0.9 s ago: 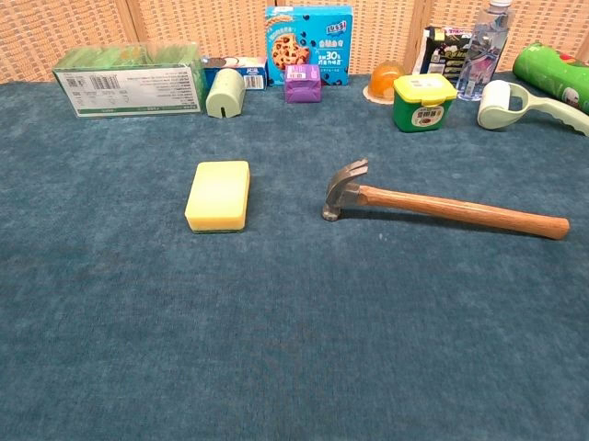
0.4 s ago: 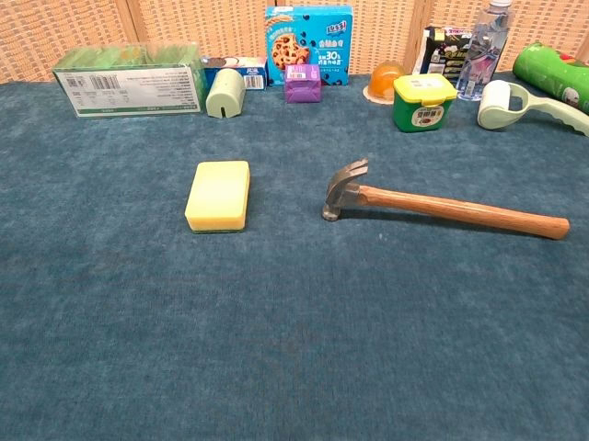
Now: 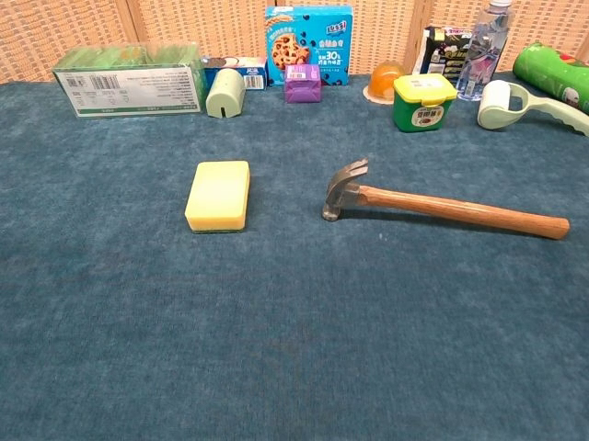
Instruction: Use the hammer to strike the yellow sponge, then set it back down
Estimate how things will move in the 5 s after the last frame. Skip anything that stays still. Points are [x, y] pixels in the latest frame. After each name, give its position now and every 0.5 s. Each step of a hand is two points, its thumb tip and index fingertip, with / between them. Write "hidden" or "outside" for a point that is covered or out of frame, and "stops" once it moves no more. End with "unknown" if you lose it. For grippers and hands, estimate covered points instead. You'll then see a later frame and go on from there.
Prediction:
claw hammer with wooden handle: [439, 206] [439, 206] [439, 206] [439, 206] [439, 206] [436, 201] [425, 186] [404, 174] [351, 165] [306, 172] [318, 174]
five-fingered robot hand: outside [574, 174]/[539, 115] [463, 198]/[431, 140] [409, 212]/[384, 159] [405, 220]/[387, 183] [395, 216]/[394, 190] [380, 200]/[387, 180] [348, 186]/[359, 163] [287, 168]/[306, 143] [248, 181]/[264, 156] [273, 192]/[281, 170]

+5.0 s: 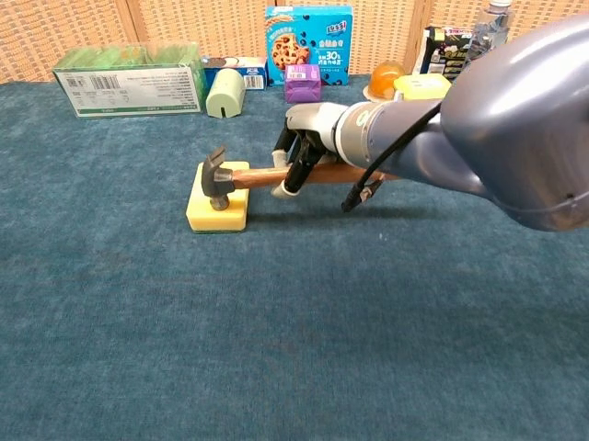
claw hammer with wooden handle: [318, 174] [333, 129] [336, 158] [331, 157] [431, 108] [469, 149] [491, 169] [496, 183] [499, 198] [498, 207] [497, 207]
five-fingered robot hand: [273, 192]/[281, 170] [269, 141]/[286, 112] [275, 174]/[289, 149] [274, 176]/[284, 152] [359, 124]/[370, 96] [412, 169]/[417, 144] [439, 188]/[443, 164] [444, 196]/[442, 171] [445, 191]/[432, 164] [455, 146]/[437, 123] [476, 101]/[467, 88]

